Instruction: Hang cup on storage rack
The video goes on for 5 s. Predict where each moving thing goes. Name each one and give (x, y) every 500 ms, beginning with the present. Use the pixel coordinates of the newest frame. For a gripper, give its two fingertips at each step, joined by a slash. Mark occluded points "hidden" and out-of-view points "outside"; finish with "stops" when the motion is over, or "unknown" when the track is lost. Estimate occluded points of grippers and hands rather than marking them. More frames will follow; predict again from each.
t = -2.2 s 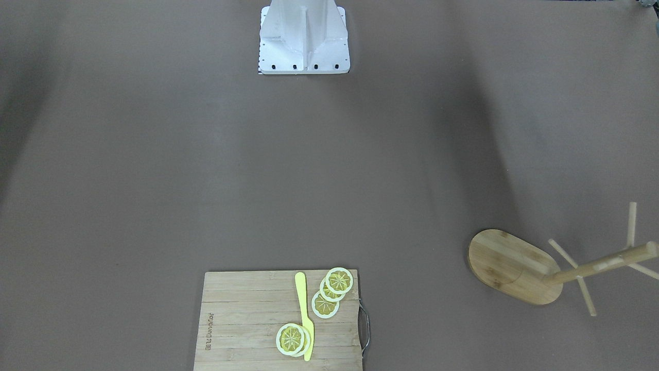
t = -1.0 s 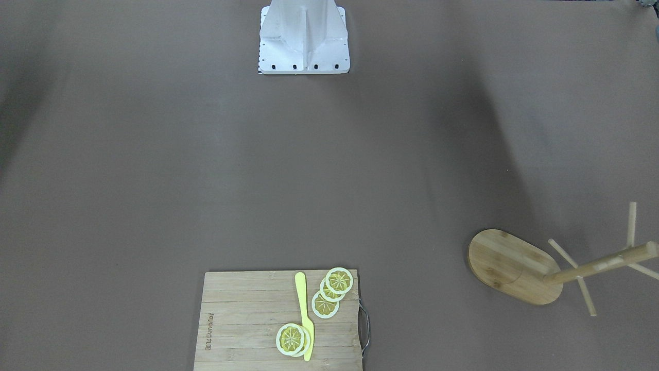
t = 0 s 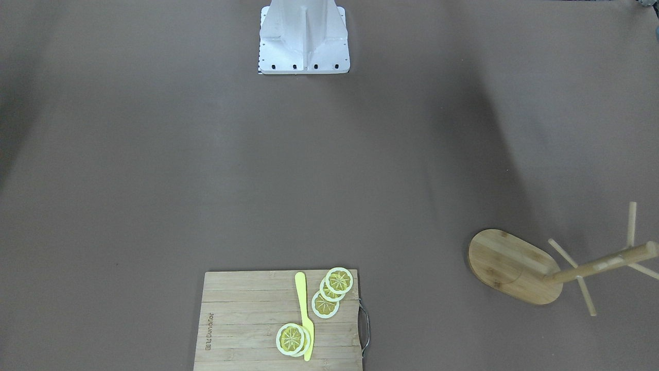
blue mug with yellow interior: hidden hidden hidden hidden hidden hidden hidden (34, 224) (142, 203) (274, 174) (298, 164)
robot's left gripper: outside outside outside outside outside outside outside outside outside outside/(654, 154) outside/(651, 154)
robot's right gripper: outside outside outside outside outside outside outside outside (123, 205)/(122, 205) (265, 172)/(264, 172) (302, 164)/(300, 164)

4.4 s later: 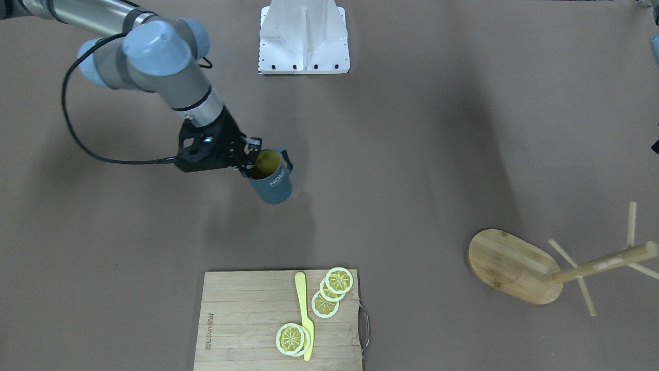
blue mug with yellow interior: (270, 176) (294, 166) (316, 157) (312, 157) stops
robot's left gripper: outside/(655, 153) outside/(651, 154) outside/(651, 154) outside/(650, 154) outside/(639, 150) (605, 164)/(574, 144) (504, 169)/(472, 142) (430, 157)/(397, 132) (387, 137)/(356, 118) (359, 132)/(330, 115) (345, 135)/(318, 119)
robot's right gripper: (249, 177)/(248, 178) (300, 165)/(298, 165) (298, 157)/(297, 157) (297, 154)/(291, 155) (302, 151)/(271, 155) (221, 177)/(180, 184) (116, 205)/(70, 215) (69, 222)/(21, 233) (59, 232)/(10, 244) (47, 239)/outside (46, 240)/outside

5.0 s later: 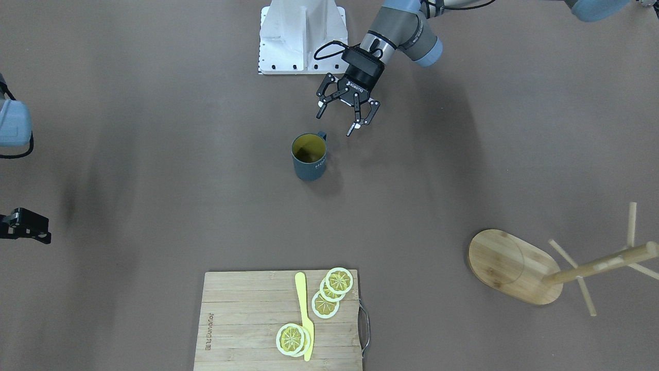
blue mug with yellow interior: (310, 157) (310, 157) (310, 157) (308, 157) (306, 157) (310, 163) (330, 179) (374, 205) (457, 245) (518, 267) (555, 269)
robot's left gripper: (346, 135)/(319, 119) (338, 139)/(312, 123) (337, 144)/(313, 130) (331, 146)/(309, 133) (326, 148)/(309, 138) (313, 143)/(306, 139) (323, 154)/(316, 149) (378, 187)/(371, 182) (484, 233)/(483, 233) (522, 244)/(528, 248) (558, 244)/(570, 248)
robot's right gripper: (46, 240)/outside (45, 241)/outside (47, 241)/outside (48, 241)/outside (49, 248)/(1, 260) (49, 249)/(1, 261) (46, 249)/outside (38, 251)/outside stops

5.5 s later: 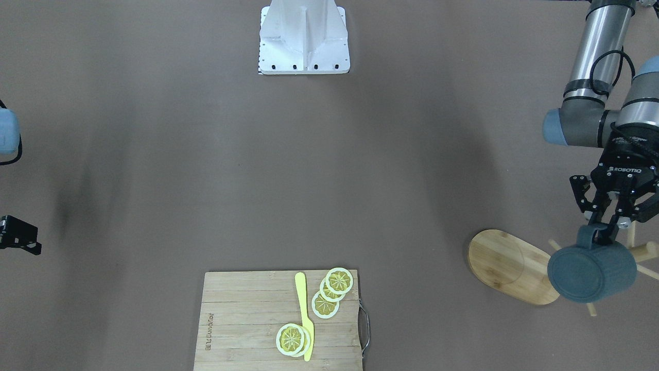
robot's left gripper: (589, 237)/(604, 240) (594, 243)/(608, 246) (595, 237)/(609, 240) (583, 227)/(622, 236) (572, 211)/(635, 221) (566, 202)/(610, 201) (577, 203)/(592, 191) (606, 213)/(595, 198) (653, 221)/(621, 212) outside outside
robot's right gripper: (35, 251)/outside (36, 248)/outside (37, 247)/outside (38, 244)/outside (37, 244)/outside (29, 244)/outside (25, 244)/outside outside outside outside outside

